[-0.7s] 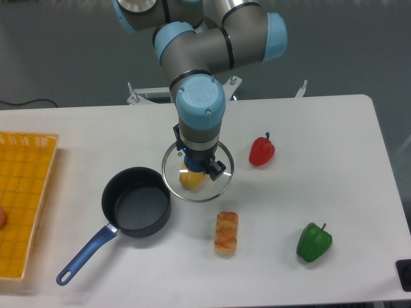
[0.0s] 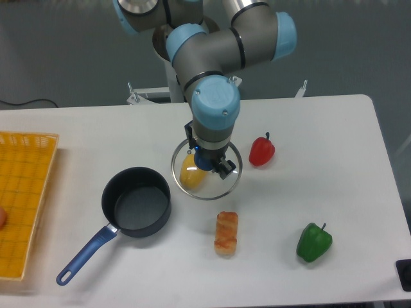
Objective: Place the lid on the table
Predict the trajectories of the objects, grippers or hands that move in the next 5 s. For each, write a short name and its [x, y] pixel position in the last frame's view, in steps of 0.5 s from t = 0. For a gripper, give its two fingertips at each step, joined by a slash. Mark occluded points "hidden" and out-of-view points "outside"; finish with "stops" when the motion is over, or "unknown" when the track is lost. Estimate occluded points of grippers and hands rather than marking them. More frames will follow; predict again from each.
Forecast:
glass lid with blue knob: [207, 168] [226, 166] [251, 164] [281, 162] [301, 164] [317, 166] [320, 171] [323, 175] [324, 178] [322, 180] [321, 183]
gripper: [213, 169]/[201, 155] [232, 167]/[221, 153] [254, 167]/[243, 152] [289, 162]/[279, 148] [308, 165]/[298, 151] [325, 168]/[315, 154] [328, 174]/[318, 160] [331, 177]/[321, 163] [330, 180]/[321, 166] [328, 182]/[319, 168] [329, 184]/[319, 170]

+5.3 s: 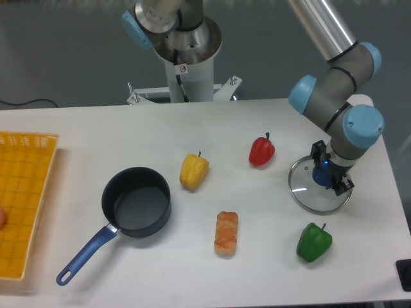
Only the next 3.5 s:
gripper: [326, 186]/[317, 173] [326, 186]/[317, 173] [327, 186]/[317, 172] [326, 187]/[316, 172] [329, 190]/[315, 169] [332, 192]/[314, 166] [336, 193]/[317, 166] [345, 189]/[324, 163]

